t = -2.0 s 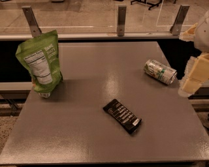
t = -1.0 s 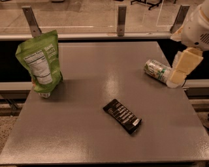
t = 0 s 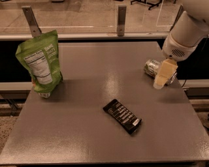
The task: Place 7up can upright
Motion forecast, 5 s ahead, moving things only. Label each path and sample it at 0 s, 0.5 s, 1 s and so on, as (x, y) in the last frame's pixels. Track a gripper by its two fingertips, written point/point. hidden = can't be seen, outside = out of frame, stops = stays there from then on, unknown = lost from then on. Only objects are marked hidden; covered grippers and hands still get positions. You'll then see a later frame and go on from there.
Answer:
7up can: (160, 72) (160, 72) (160, 72) (160, 72) (159, 73) (158, 73) (158, 72) (161, 69) (162, 65) (163, 65) (166, 64)
robot gripper: (157, 87)/(162, 54) (154, 87)/(161, 57) (151, 86)/(159, 60) (147, 83)/(156, 61) (145, 80)/(152, 64) (145, 80)/(151, 64) (144, 79)/(150, 64) (147, 75)/(153, 60) (149, 71)/(154, 56) (150, 71)/(155, 56) (152, 69)/(157, 55)

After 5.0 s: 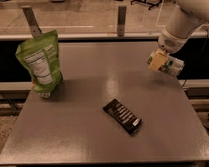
7up can: (166, 64) (169, 61) (173, 58) (175, 56) (174, 55) (173, 55) (168, 56) (159, 61) (153, 65) (150, 68) (148, 70)
robot gripper: (152, 69)/(157, 55) (156, 65)/(161, 51) (160, 62)/(165, 48) (163, 58)/(168, 46) (165, 55)/(169, 44) (165, 54)/(169, 43) (160, 56)/(164, 45) (152, 61)/(156, 50) (146, 65)/(150, 54) (144, 68)/(147, 57) (143, 70)/(146, 59)

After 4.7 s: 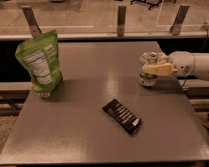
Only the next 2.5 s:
robot gripper: (143, 69)/(146, 58) (143, 71)/(146, 59) (142, 73)/(146, 60) (150, 81)/(146, 54) (155, 82)/(156, 49) (157, 80)/(162, 47)

